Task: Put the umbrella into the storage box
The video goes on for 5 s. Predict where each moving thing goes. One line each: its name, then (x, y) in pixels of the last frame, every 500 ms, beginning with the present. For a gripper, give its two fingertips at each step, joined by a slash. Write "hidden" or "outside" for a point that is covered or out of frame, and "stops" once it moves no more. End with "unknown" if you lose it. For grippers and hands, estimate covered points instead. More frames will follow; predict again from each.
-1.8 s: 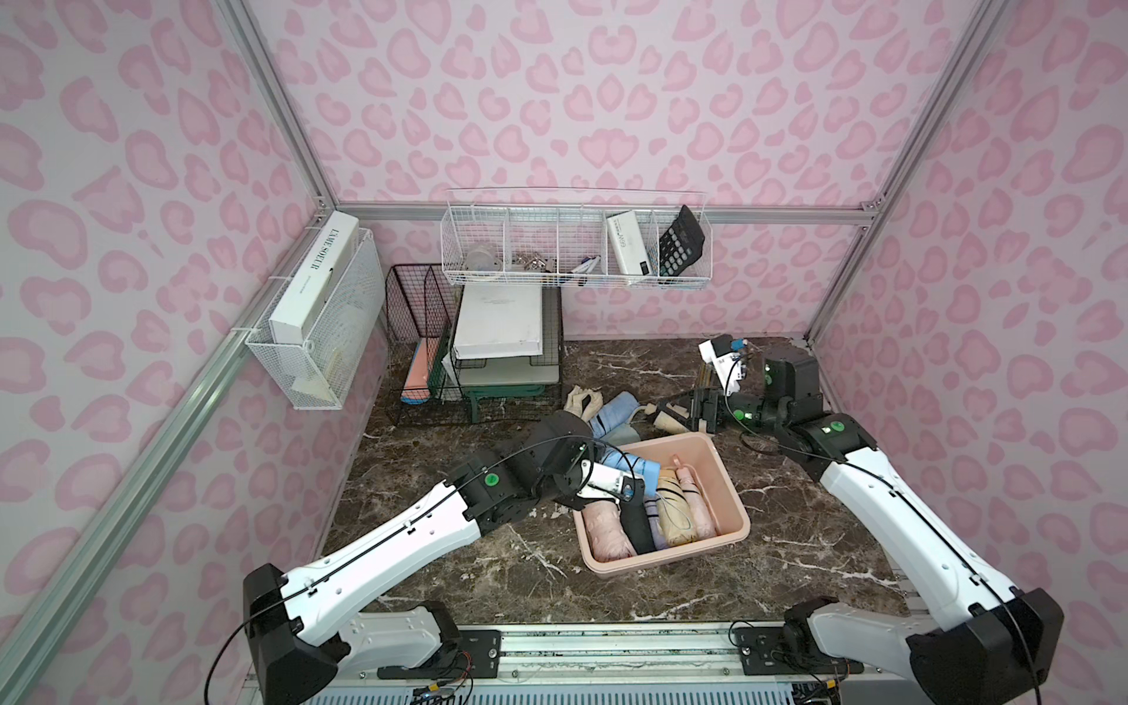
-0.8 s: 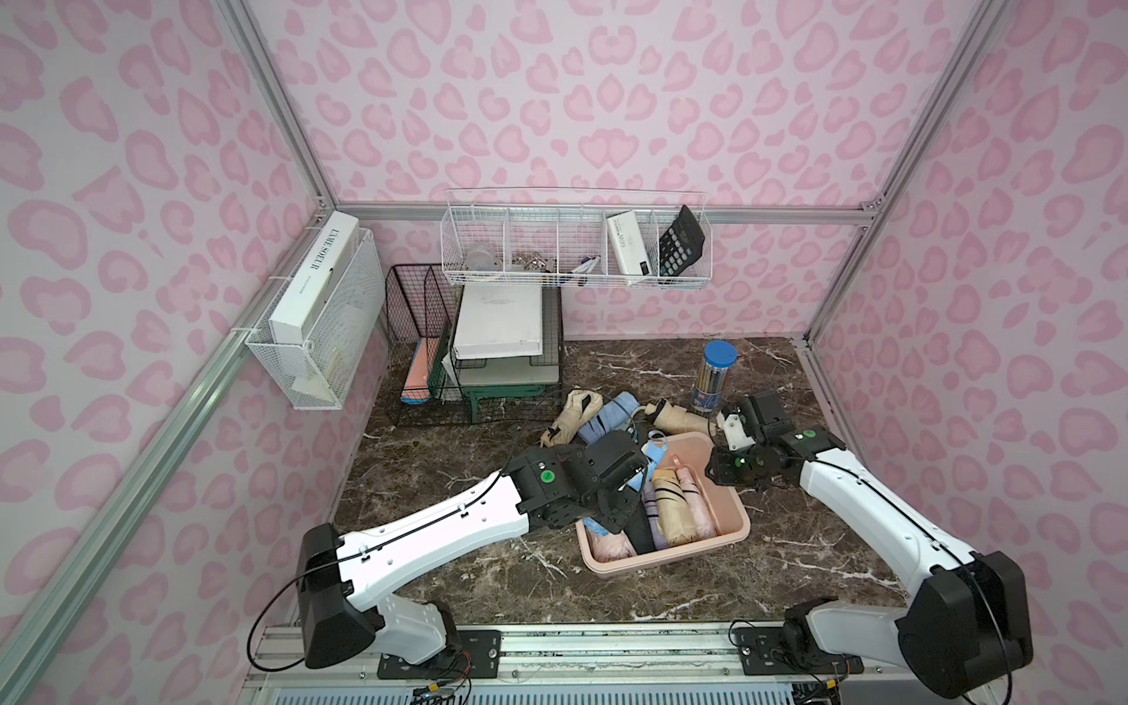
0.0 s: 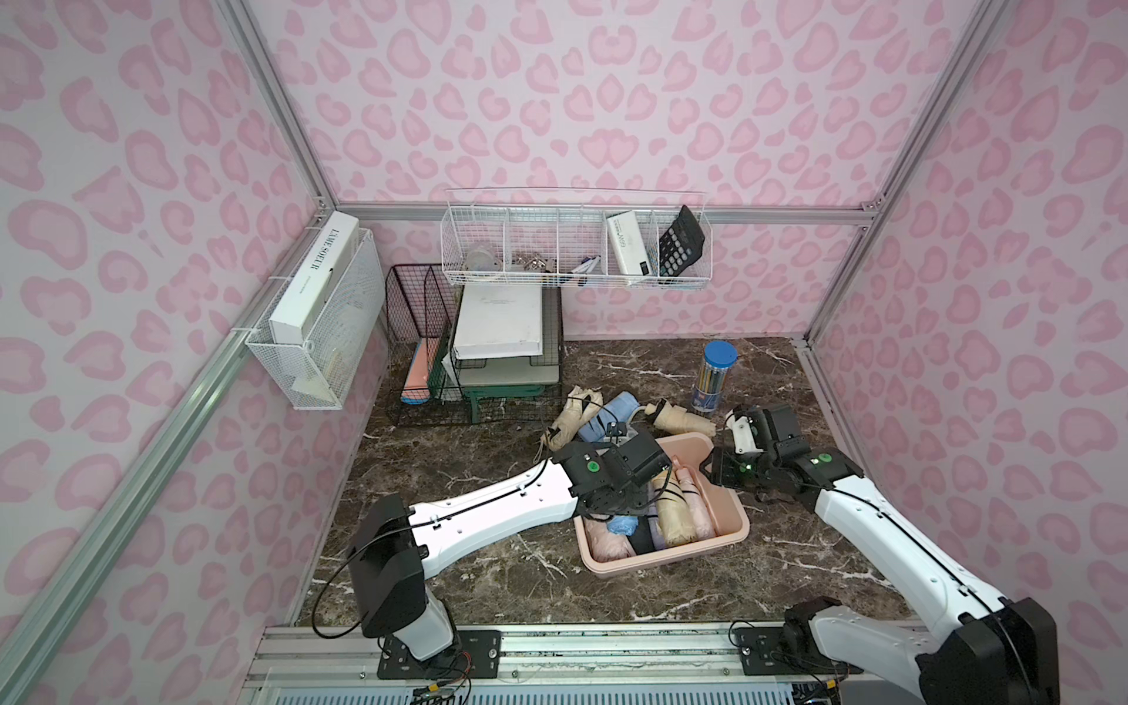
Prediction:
pink storage box: (657, 504) (657, 504) (657, 504) (657, 504) (657, 504) (657, 504) (657, 504) (657, 504) (654, 504) (613, 527) (595, 527)
light blue folded umbrella: (629, 495) (637, 497) (633, 494) (631, 508) (638, 513) (641, 513) (641, 513) (641, 513) (640, 513) (603, 536) (584, 537)
pale pink folded umbrella: (604, 525) (604, 525) (604, 525) (604, 525) (604, 525) (604, 525) (604, 525) (604, 525) (601, 525) (562, 543) (545, 547)
tan striped folded umbrella: (673, 508) (673, 508) (673, 508) (673, 508) (673, 508) (673, 508) (673, 508) (673, 508) (670, 508) (636, 534) (618, 532)
slim pink folded umbrella: (694, 501) (694, 501) (694, 501) (694, 501) (694, 501) (694, 501) (694, 501) (694, 501) (693, 501) (661, 531) (642, 527)
robot's left gripper: (616, 497)/(638, 497) (629, 500)/(650, 495) (618, 489)/(640, 485) (623, 513)/(645, 507) (630, 521)/(651, 516) (618, 519)/(657, 506) (581, 496)/(619, 484) (546, 494)/(587, 492) (564, 498)/(576, 496) (527, 512)/(534, 512) (496, 524)/(503, 522)
robot's right gripper: (700, 467)/(721, 471) (710, 456)/(733, 462) (711, 456)/(734, 462) (714, 457)/(737, 463) (713, 453)/(737, 459) (713, 448)/(737, 454) (706, 442)/(732, 447) (697, 438)/(722, 441) (694, 431)/(718, 434) (670, 413)/(695, 410) (649, 396)/(669, 375)

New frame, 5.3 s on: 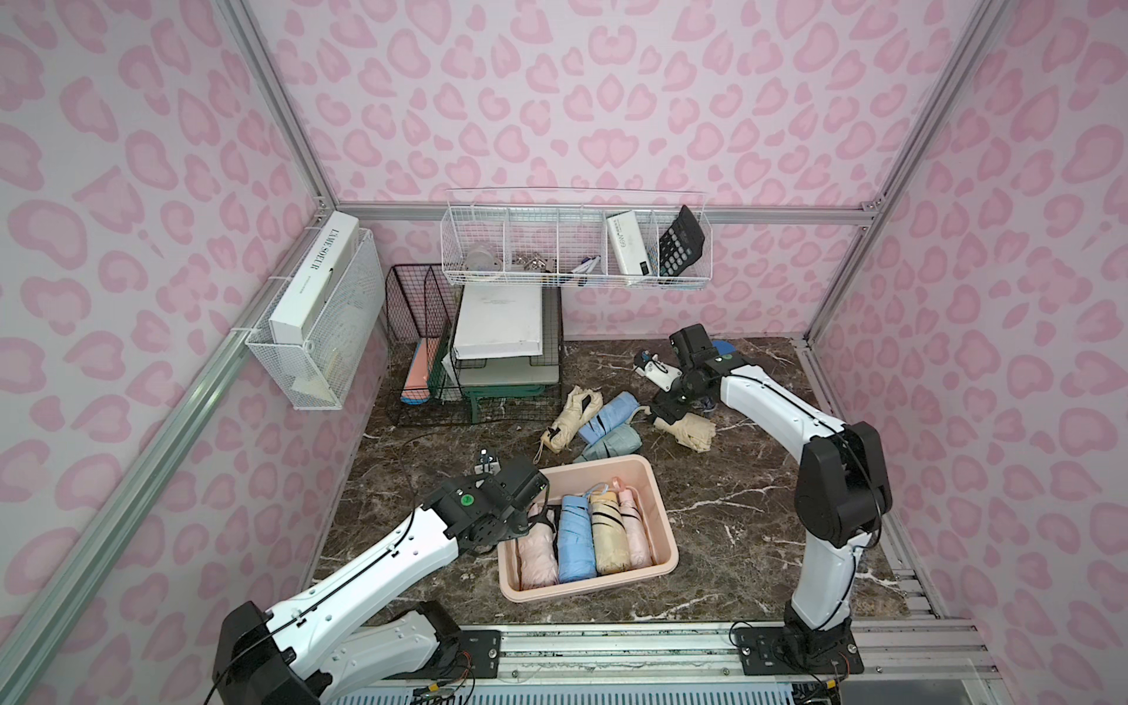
pink storage box: (585, 527) (585, 527) (585, 527) (585, 527) (586, 525) (593, 511) (615, 499) (633, 498) (639, 495) (644, 491) (649, 490)
light blue folded umbrella: (575, 538) (575, 538) (575, 538) (575, 538) (575, 536) (582, 522) (603, 509) (619, 505) (624, 503) (628, 500) (635, 498)
cream folded umbrella: (684, 427) (684, 427) (684, 428) (680, 430) (682, 430) (691, 426) (671, 434) (660, 476) (673, 485) (683, 483) (689, 484)
pale pink folded umbrella: (536, 550) (536, 550) (536, 550) (536, 550) (536, 548) (544, 536) (565, 524) (580, 518) (586, 514) (591, 509) (597, 506)
tan striped folded umbrella: (608, 531) (608, 531) (608, 531) (608, 531) (608, 528) (612, 513) (633, 499) (648, 499) (653, 497) (658, 493) (664, 493)
slim pink folded umbrella: (633, 525) (633, 525) (633, 525) (633, 525) (633, 523) (637, 504) (655, 489) hidden hidden hidden hidden
robot's left gripper: (495, 524)/(503, 523) (495, 524)/(502, 522) (495, 524)/(502, 522) (495, 524)/(502, 523) (497, 522)/(503, 520) (506, 513)/(513, 511) (532, 503)/(539, 501) (549, 496)/(555, 494) (556, 490)/(562, 488) (561, 487)/(567, 485) (568, 484)/(574, 482)
robot's right gripper: (653, 412)/(670, 389) (659, 427)/(676, 404) (660, 436)/(675, 415) (662, 432)/(669, 422) (665, 424)/(670, 418) (673, 416)/(680, 410) (645, 418)/(652, 412) (638, 470)/(646, 465) (656, 475)/(666, 469) (653, 466)/(672, 457) (665, 488)/(676, 484)

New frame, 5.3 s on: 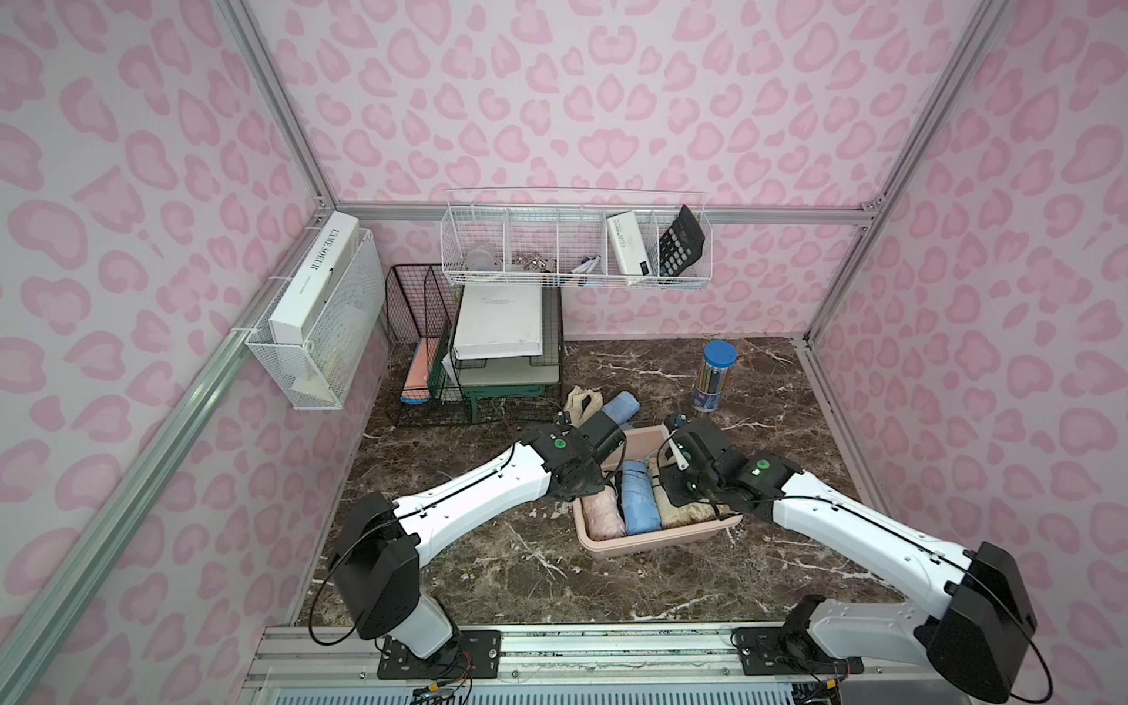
pink storage box: (652, 488) (652, 488) (655, 489) (669, 494) (691, 499) stops
light blue folded umbrella: (640, 497) (640, 497) (642, 498) (653, 503) (674, 510) stops
cream folded umbrella: (693, 485) (694, 486) (697, 487) (709, 491) (732, 497) stops
pale pink folded umbrella: (601, 504) (601, 504) (604, 505) (616, 510) (637, 517) stops
tan striped folded umbrella: (668, 493) (668, 493) (670, 494) (682, 498) (702, 504) stops
robot's left gripper: (567, 485)/(585, 481) (532, 452)/(574, 451) (552, 428)/(588, 435) (583, 446)/(614, 446) (612, 449)/(644, 451) (569, 414)/(600, 422) (587, 413)/(611, 432) (596, 433)/(614, 457) (601, 441)/(618, 464) stops
robot's right gripper: (660, 479)/(680, 472) (653, 436)/(676, 429) (662, 412)/(685, 408) (668, 404)/(692, 400) (677, 408)/(701, 405) stops

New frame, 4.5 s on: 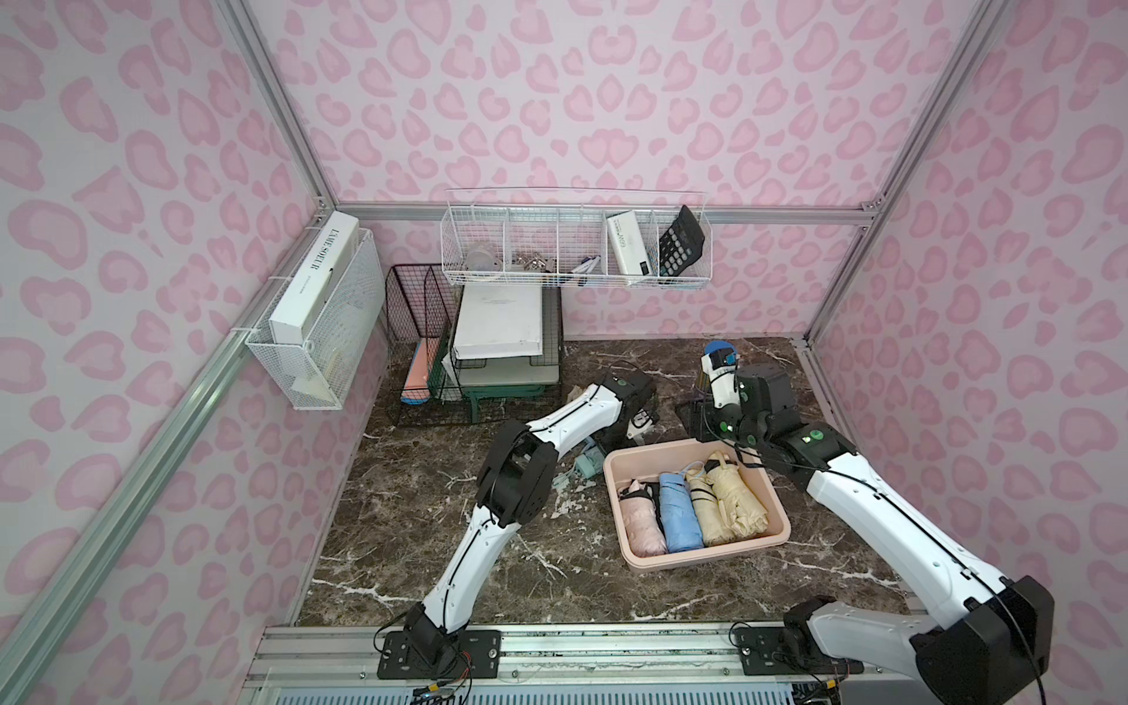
mint green folded umbrella: (606, 451) (605, 448) (603, 439) (595, 412) (615, 404) (626, 408) (628, 411) (628, 410) (630, 406) (640, 395) (647, 374)
robot's left gripper: (601, 444)/(618, 467) (603, 446)/(614, 462) (597, 433)/(608, 448) (588, 401)/(600, 417) (613, 394)/(625, 412) (627, 402)/(638, 420) (629, 405)/(639, 423) (630, 404)/(640, 423) (626, 394)/(644, 424) (594, 346)/(641, 371) (588, 385)/(616, 354)
robot's right gripper: (676, 408)/(699, 405) (677, 410)/(701, 407) (683, 406)/(706, 405) (698, 392)/(721, 394) (668, 404)/(684, 408) (654, 401)/(666, 407) (646, 397)/(653, 403) (643, 395)/(647, 400) (645, 394)/(646, 396) (658, 384)/(659, 386) (662, 367)/(665, 367)

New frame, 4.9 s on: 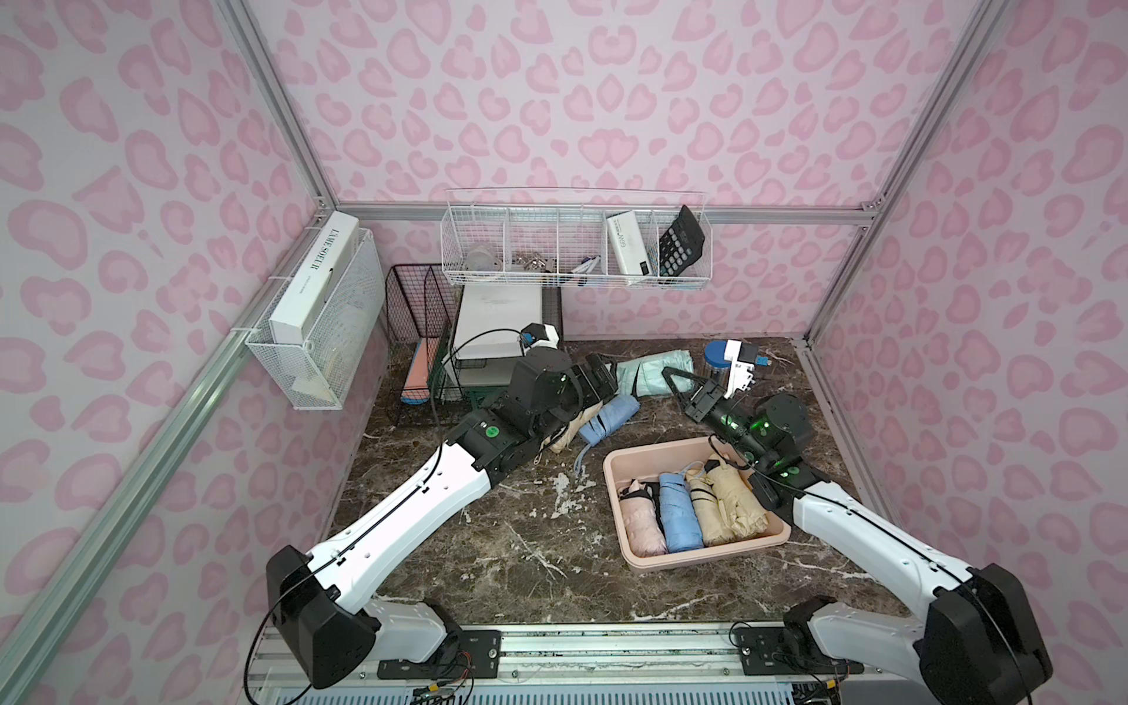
mint green folded umbrella: (649, 375) (642, 369) (641, 386) (646, 391) (647, 395) (641, 418) (657, 470) (687, 495) (706, 508) stops
robot's left gripper: (579, 381)/(615, 361) (612, 402)/(619, 356) (626, 393)/(621, 352) (631, 394)/(626, 365) (630, 394)/(627, 371) (609, 414)/(613, 392) (637, 451)/(656, 437) (682, 475)/(704, 468) (697, 494)/(718, 489) (689, 490)/(729, 480) (633, 454)/(676, 444)
robot's right gripper: (664, 370)/(666, 370) (652, 367)/(656, 365) (647, 388)/(651, 385) (654, 395)/(657, 392) (651, 401)/(657, 395) (664, 421)/(687, 397) (712, 428)/(743, 417) (737, 439)/(769, 430) (739, 440)/(771, 432) (736, 440)/(768, 432) (713, 432)/(744, 425)

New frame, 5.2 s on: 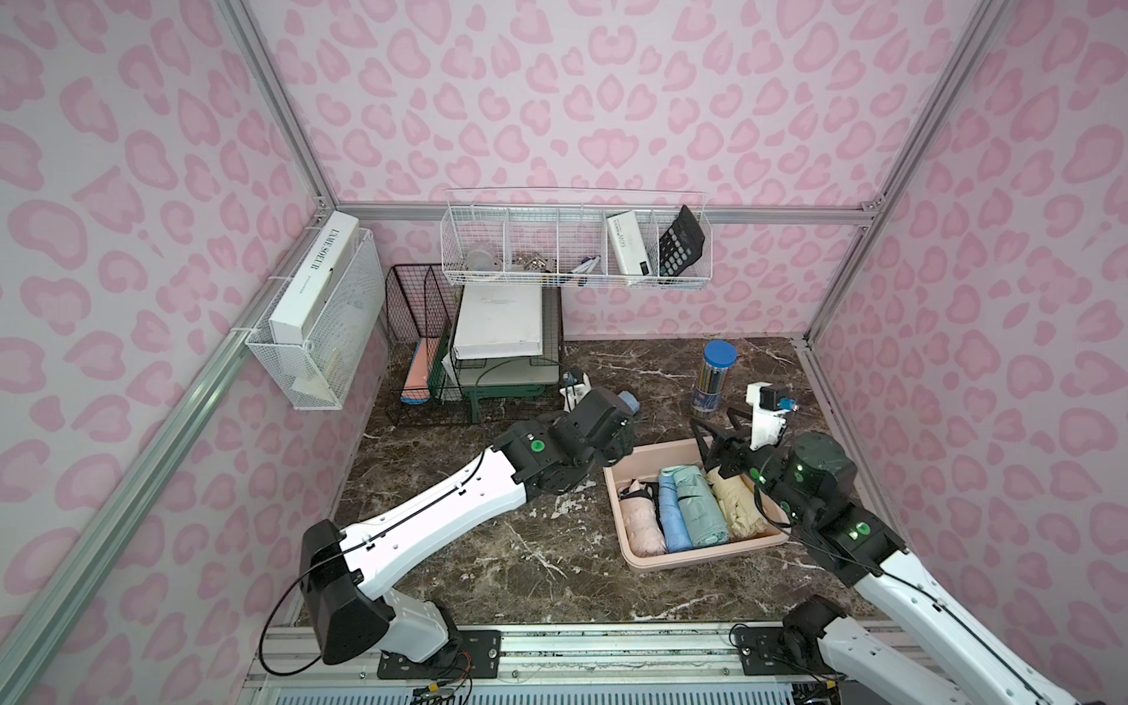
beige umbrella with black trim: (573, 418) (573, 418) (573, 418) (576, 418) (573, 419) (570, 424) (576, 423) (584, 421) (594, 417) (610, 407) (610, 409)
robot's left gripper: (580, 435)/(622, 426) (515, 435)/(554, 423) (543, 425)/(579, 434) (521, 425)/(560, 428) (503, 426)/(542, 421) (493, 423)/(533, 415) (489, 423)/(529, 414) (473, 414)/(516, 404) (490, 398)/(538, 397) (563, 404)/(602, 413) (595, 421)/(625, 428)
robot's right gripper: (691, 419)/(722, 411) (641, 386)/(668, 379) (619, 379)/(640, 382) (589, 387)/(609, 397) (578, 387)/(599, 399) (564, 390)/(585, 402) (571, 398)/(578, 403) (583, 395)/(585, 396) (611, 389)/(611, 389) (626, 379)/(627, 380) (627, 384)/(627, 385)

